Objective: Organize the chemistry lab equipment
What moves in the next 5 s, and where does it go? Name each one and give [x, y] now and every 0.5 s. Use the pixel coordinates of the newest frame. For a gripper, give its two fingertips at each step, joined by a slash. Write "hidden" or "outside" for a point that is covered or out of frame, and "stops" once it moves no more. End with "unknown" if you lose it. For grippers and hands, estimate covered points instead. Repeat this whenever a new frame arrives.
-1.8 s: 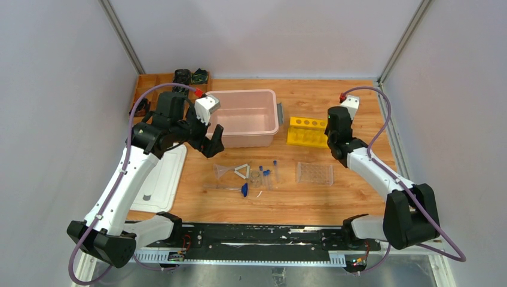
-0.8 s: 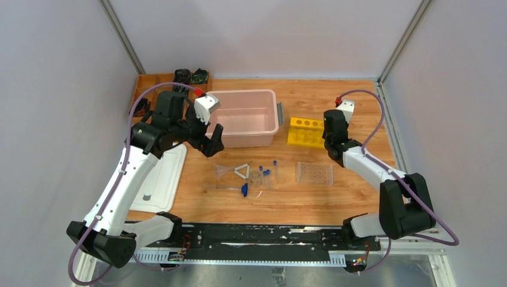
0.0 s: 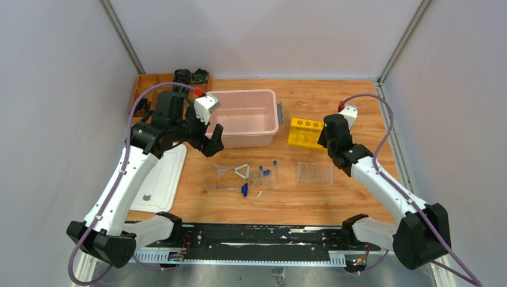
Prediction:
blue-capped test tube: [276, 170] [276, 170] [276, 170] [276, 170] [276, 170] [276, 170] [276, 170] [282, 169] [266, 145] [234, 131] [232, 129]
robot's left gripper: [206, 132]/[224, 147] [206, 132]/[223, 147] [205, 132]/[223, 147] [205, 130]/[223, 146] [207, 129]/[224, 145] [205, 129]/[223, 146] [205, 129]/[222, 146] [205, 130]/[222, 147] [212, 132]/[227, 147] [221, 131]/[234, 140] [231, 136]/[234, 138]
robot's right gripper: [324, 134]/[333, 137] [277, 159]/[284, 159] [273, 163]/[279, 163] [277, 163]/[278, 163] [283, 146]/[285, 146] [275, 166]/[281, 166] [275, 168]/[280, 168] [282, 165]/[282, 165] [265, 137]/[265, 137] [233, 125]/[233, 125] [230, 125]/[230, 125]

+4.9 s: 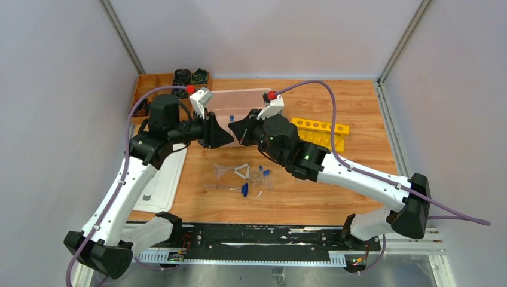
blue-capped test tube: [232, 129] [230, 130] [229, 133] [230, 137] [230, 141] [250, 148] [274, 155] [299, 163] stops
robot's left gripper: [230, 135]/[234, 138] [231, 140]/[236, 143] [232, 143]/[234, 144] [227, 154]/[228, 156] [224, 147]/[231, 163] [212, 137]/[228, 152] [207, 137]/[224, 153] [207, 137]/[224, 152] [207, 137]/[224, 152] [205, 134]/[222, 150] [205, 132]/[222, 148]
robot's right gripper: [231, 124]/[231, 124] [228, 125]/[228, 125] [221, 123]/[235, 123] [218, 136]/[230, 133] [225, 141]/[225, 141] [296, 139]/[297, 139] [307, 157]/[308, 156] [304, 156]/[304, 156] [302, 158]/[303, 158] [300, 157]/[305, 158] [294, 142]/[304, 143]

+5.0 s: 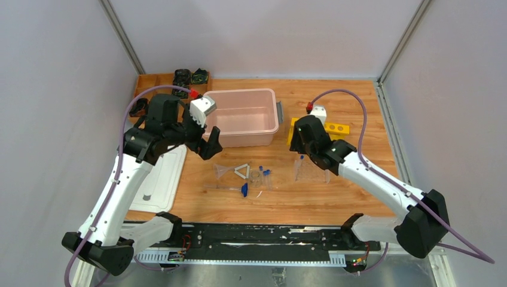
blue-capped test tube: [269, 179] [269, 179] [269, 179] [269, 179] [269, 179] [275, 172] [267, 154] [249, 152] [239, 150] [234, 146] [231, 142]
robot's left gripper: [205, 132]/[222, 148] [205, 130]/[222, 146] [204, 132]/[221, 148] [204, 132]/[221, 148] [204, 132]/[221, 148] [205, 134]/[222, 150] [209, 139]/[226, 153] [211, 137]/[228, 149] [218, 138]/[231, 148] [226, 145]/[234, 153] [230, 148]/[233, 151]
robot's right gripper: [293, 141]/[303, 142] [262, 158]/[272, 156] [262, 168]/[269, 167] [267, 170]/[272, 169] [270, 174]/[274, 173] [274, 167]/[276, 167] [267, 143]/[268, 143] [247, 140]/[249, 140] [235, 140]/[237, 140] [231, 138]/[233, 137] [227, 133]/[229, 133]

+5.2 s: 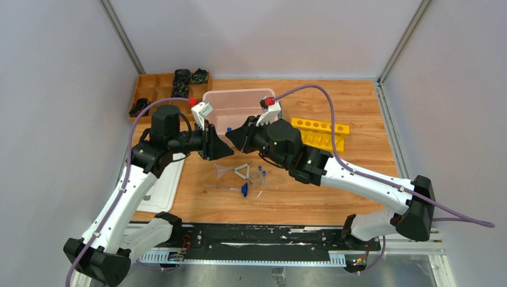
blue-capped test tube: [231, 141] hidden [224, 148] [226, 148] [251, 153] [300, 167] stops
robot's left gripper: [231, 149]/[234, 151] [228, 151]/[229, 153] [224, 152]/[225, 154] [222, 154]/[224, 156] [209, 140]/[224, 156] [203, 135]/[221, 151] [202, 137]/[220, 153] [201, 137]/[219, 153] [201, 135]/[219, 151] [200, 133]/[219, 150] [200, 131]/[219, 147]
robot's right gripper: [227, 133]/[229, 133] [224, 133]/[235, 131] [221, 143]/[229, 142] [221, 143]/[221, 142] [257, 143]/[258, 143] [303, 162]/[304, 162] [302, 163]/[303, 163] [302, 162]/[303, 162] [302, 163]/[302, 163] [300, 165]/[302, 165] [293, 154]/[300, 154]

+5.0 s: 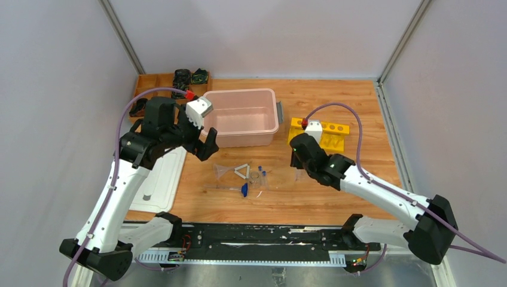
blue-capped test tube: [265, 181] [265, 181] [265, 181] [265, 181] [274, 177] [261, 153] [238, 143] [224, 140] [223, 140] hidden [258, 140]
robot's left gripper: [200, 131]/[219, 147] [199, 130]/[218, 146] [198, 130]/[217, 146] [198, 130]/[217, 146] [199, 130]/[218, 146] [203, 131]/[222, 145] [214, 137]/[228, 150] [224, 141]/[231, 148] [226, 146]/[227, 147] [223, 149]/[224, 151] [214, 143]/[228, 159]
robot's right gripper: [293, 155]/[301, 155] [263, 161]/[270, 160] [264, 172]/[266, 171] [265, 175]/[268, 175] [272, 169]/[272, 169] [260, 143]/[260, 143] [236, 134]/[236, 134] [222, 132]/[222, 132] [220, 135]/[226, 133] [216, 141]/[223, 140] [235, 136]/[236, 136]

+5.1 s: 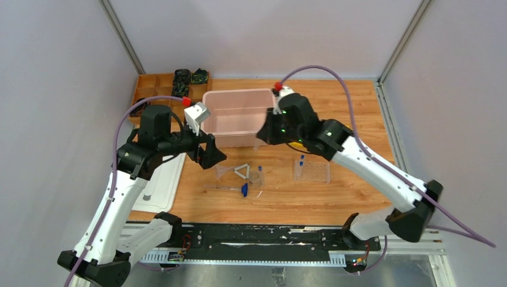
blue-capped test tube: [258, 140] hidden hidden hidden hidden [305, 170] hidden hidden hidden hidden hidden
robot's left gripper: [212, 140]/[227, 156] [206, 138]/[223, 154] [203, 136]/[221, 152] [203, 135]/[221, 151] [203, 135]/[221, 151] [202, 131]/[220, 148] stops
robot's right gripper: [259, 134]/[260, 134] [317, 152]/[318, 152] [318, 156]/[318, 156] [314, 156]/[314, 156] [313, 157]/[313, 157] [307, 155]/[317, 157] [268, 156]/[275, 155] [259, 166]/[264, 165] [261, 168]/[262, 168] [270, 153]/[270, 153] [264, 165]/[270, 165]

